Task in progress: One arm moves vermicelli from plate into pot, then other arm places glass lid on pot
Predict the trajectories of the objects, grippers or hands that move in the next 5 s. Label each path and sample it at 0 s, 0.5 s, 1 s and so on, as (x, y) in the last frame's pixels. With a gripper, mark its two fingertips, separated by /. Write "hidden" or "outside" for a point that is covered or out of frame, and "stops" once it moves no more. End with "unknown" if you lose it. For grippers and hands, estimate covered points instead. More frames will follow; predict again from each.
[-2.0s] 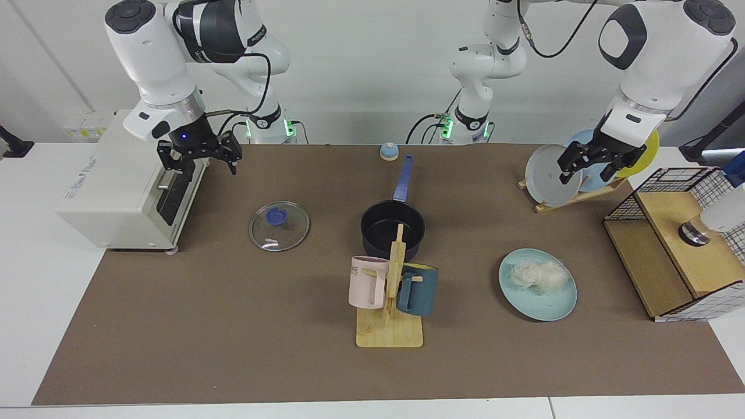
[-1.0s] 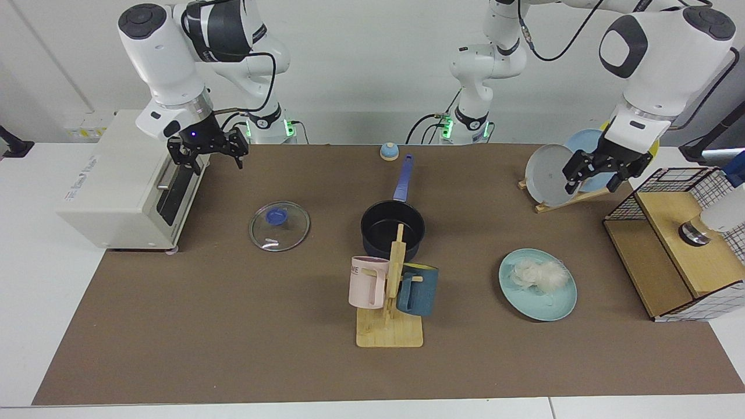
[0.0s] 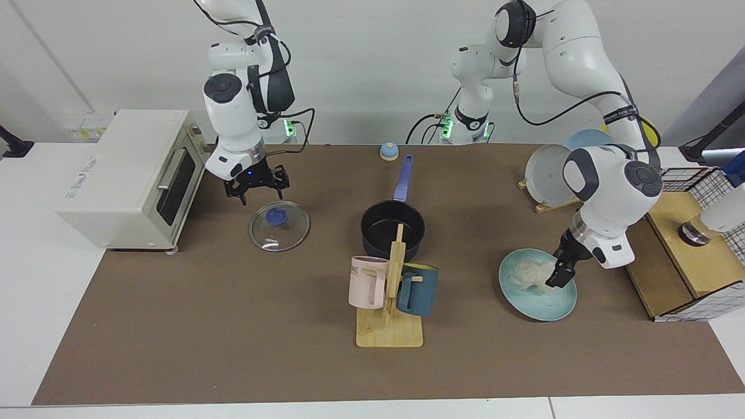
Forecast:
white vermicelli bundle: (539, 275) (539, 275) (536, 272) (525, 248) (466, 223) (419, 209) (396, 212) (391, 220) (388, 226) stops
glass lid with blue knob: (279, 226) (279, 226) (279, 226) (281, 226) (277, 221) (273, 216) (261, 197) (254, 193) (253, 193) (274, 189) (345, 174)
robot's left gripper: (551, 284)/(558, 258) (540, 282)/(537, 252) (538, 277)/(538, 263) (526, 254)/(530, 243) (451, 223)/(458, 214) (408, 207)/(416, 200) (394, 211)/(401, 204) (390, 223)/(397, 217) (397, 227)/(417, 209) (465, 230)/(487, 210) (546, 202)/(570, 181)
robot's right gripper: (246, 202)/(279, 197) (259, 224)/(290, 218) (266, 226)/(296, 220) (270, 227)/(291, 223) (271, 225)/(286, 222) (267, 221)/(282, 218) (255, 197)/(272, 194) (247, 194)/(263, 190) (247, 194)/(263, 190) (273, 189)/(289, 186) (337, 176)/(352, 174)

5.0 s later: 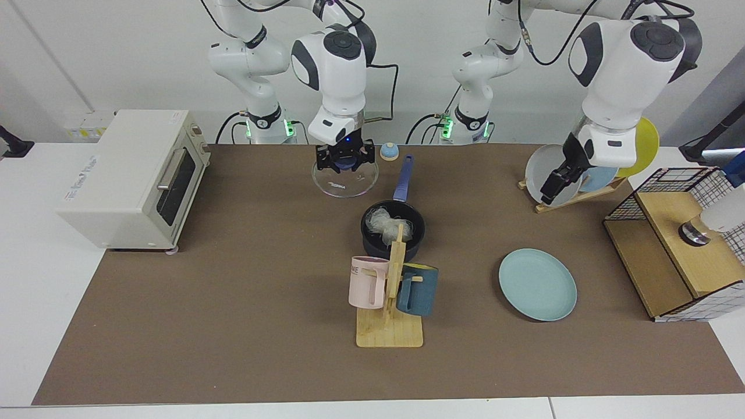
glass lid with blue knob: (346, 173) (376, 187) (383, 206) (388, 217) (390, 220) stops
robot's left gripper: (546, 201)/(570, 181) (562, 184)/(591, 169) (602, 174)/(631, 163) (597, 187)/(628, 177) (597, 187)/(628, 177) (597, 188)/(628, 178) (595, 190)/(626, 180) (595, 191)/(626, 181) (582, 191)/(614, 183) (559, 178)/(592, 170) (556, 175)/(589, 169)
robot's right gripper: (337, 176)/(353, 174) (369, 188)/(383, 187) (376, 207)/(391, 206) (381, 219)/(395, 217) (382, 222)/(397, 220) (383, 224)/(397, 224) (385, 228)/(400, 228) (386, 229)/(401, 229) (386, 230)/(401, 230) (384, 226)/(412, 226) (369, 204)/(406, 203)

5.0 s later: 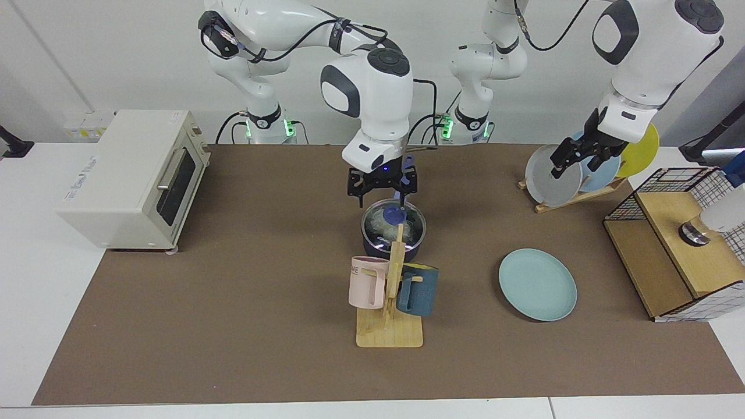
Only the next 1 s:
robot's right gripper: (366, 205)/(403, 204) (294, 210)/(333, 205) (233, 198)/(273, 190)

